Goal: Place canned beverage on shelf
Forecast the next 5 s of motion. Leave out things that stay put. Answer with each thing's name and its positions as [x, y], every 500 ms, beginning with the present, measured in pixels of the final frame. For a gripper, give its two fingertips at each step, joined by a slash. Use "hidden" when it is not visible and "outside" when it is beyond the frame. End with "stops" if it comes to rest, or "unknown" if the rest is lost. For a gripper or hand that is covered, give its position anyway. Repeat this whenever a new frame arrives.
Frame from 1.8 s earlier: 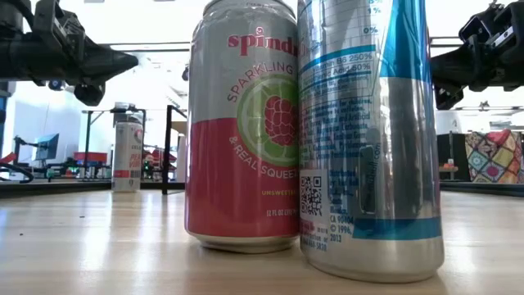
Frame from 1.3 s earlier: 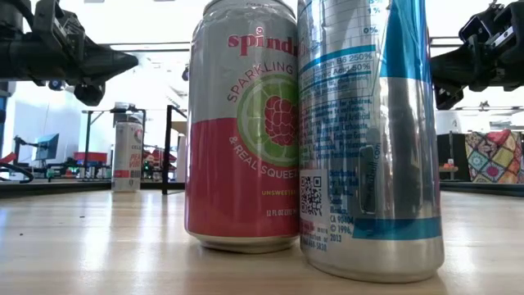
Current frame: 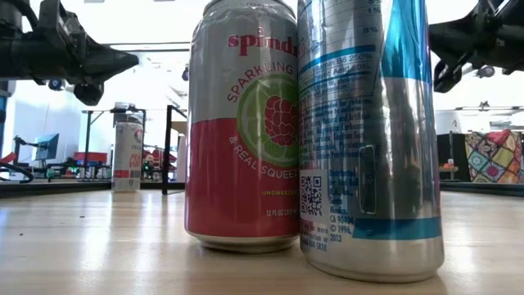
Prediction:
robot's left gripper: [137, 59]/[137, 59] [135, 35]/[135, 35] [156, 16]/[156, 16] [176, 15]/[177, 12] [178, 45]/[182, 38] [176, 51]/[180, 44] [183, 75]/[186, 69] [178, 66]/[181, 59] [164, 99]/[172, 80] [148, 78]/[163, 69] [117, 101]/[136, 99]
robot's right gripper: [406, 46]/[405, 47] [394, 52]/[394, 53] [374, 23]/[374, 24] outside outside outside [294, 29]/[300, 42] [325, 44]/[334, 60] [331, 55]/[345, 71] [329, 55]/[344, 69] [328, 58]/[344, 71]

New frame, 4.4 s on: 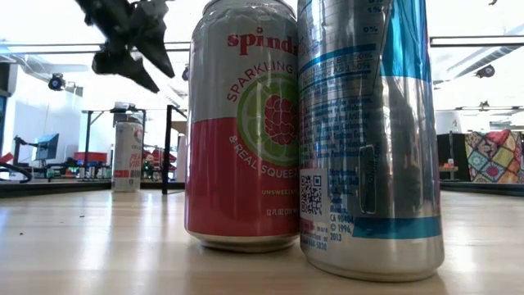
white and peach slim can: [127, 157] [127, 157] [127, 157] [128, 157] [128, 157] [132, 133] [151, 96] hidden hidden hidden hidden
robot's left gripper: [156, 88]/[170, 75] [120, 97]/[138, 94] [117, 116]/[143, 114] [120, 127]/[143, 127] [122, 130]/[138, 131] [124, 106]/[138, 105] [144, 64]/[153, 59] [183, 57]/[188, 51] [210, 71]/[213, 64] [217, 74]/[219, 69] [215, 77]/[219, 71]
robot's right gripper: [329, 54]/[344, 69] [328, 58]/[344, 70] [328, 59]/[344, 72] [332, 62]/[348, 73] [335, 64]/[351, 75] [336, 64]/[351, 75] [336, 64]/[351, 75] [340, 64]/[356, 74] [343, 64]/[358, 73] [348, 67]/[363, 75] [347, 67]/[362, 75]

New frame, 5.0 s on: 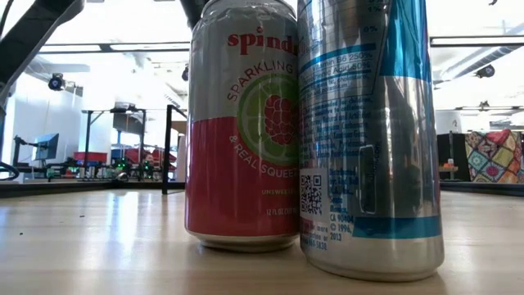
robot's left gripper: [215, 77]/[219, 71] [211, 77]/[218, 69] [207, 57]/[214, 46] [213, 42]/[222, 28] [194, 51]/[203, 34] [194, 69]/[204, 53] [208, 80]/[220, 67] [214, 83]/[222, 74] [211, 85]/[216, 76] [217, 87]/[221, 80] [217, 88]/[220, 78]
robot's right gripper: [347, 67]/[362, 75] [347, 66]/[363, 75] [345, 65]/[362, 75] [342, 27]/[358, 45] outside/[362, 11] outside/[362, 11] outside/[365, 7] outside/[366, 8] outside/[365, 8] outside/[365, 9] outside/[364, 12]

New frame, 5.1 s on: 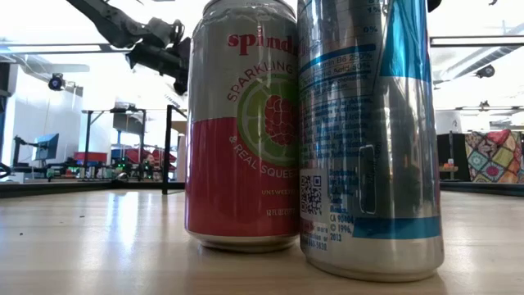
robot's left gripper: [215, 88]/[217, 79] [213, 87]/[215, 79] [212, 80]/[215, 70] [201, 59]/[203, 47] [181, 34]/[182, 15] [171, 25]/[167, 2] [175, 35]/[165, 9] [184, 46]/[175, 20] [188, 54]/[179, 25] [198, 25]/outside outside
robot's right gripper: outside/[364, 12] outside/[363, 12] outside/[363, 12] outside/[359, 18] [294, 25]/[309, 45] [270, 57]/[291, 79] [262, 102]/[292, 114] [263, 101]/[283, 108] [254, 14]/[264, 41] outside outside

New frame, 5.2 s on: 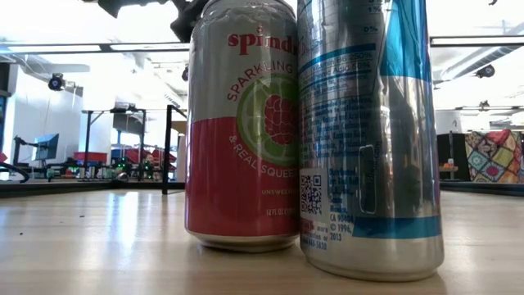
robot's left gripper: outside [250, 2]/outside outside outside outside [250, 15]/outside [229, 58]/[227, 46] [215, 77]/[214, 68] [212, 83]/[212, 75] [216, 95]/[217, 83] [204, 73]/[204, 58]

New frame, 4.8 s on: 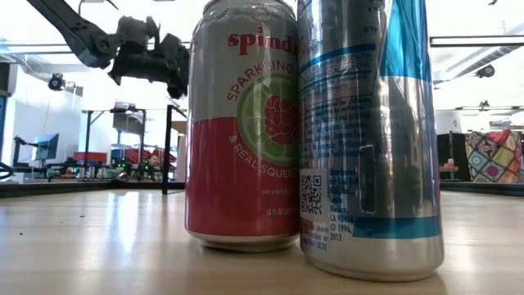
robot's left gripper: [212, 82]/[213, 68] [187, 54]/[188, 40] [170, 66]/[171, 49] [181, 72]/[179, 51] [198, 83]/[197, 65] [197, 87]/[199, 71] [190, 83]/[193, 68] [165, 48]/[156, 19] [148, 27]/outside [67, 9]/outside outside
robot's right gripper: outside outside/[286, 7] outside/[271, 23] outside/[275, 15] outside/[276, 10] outside/[277, 11] outside/[277, 9] outside/[278, 12] outside/[309, 25] [237, 7]/[264, 37] [255, 22]/[272, 44]

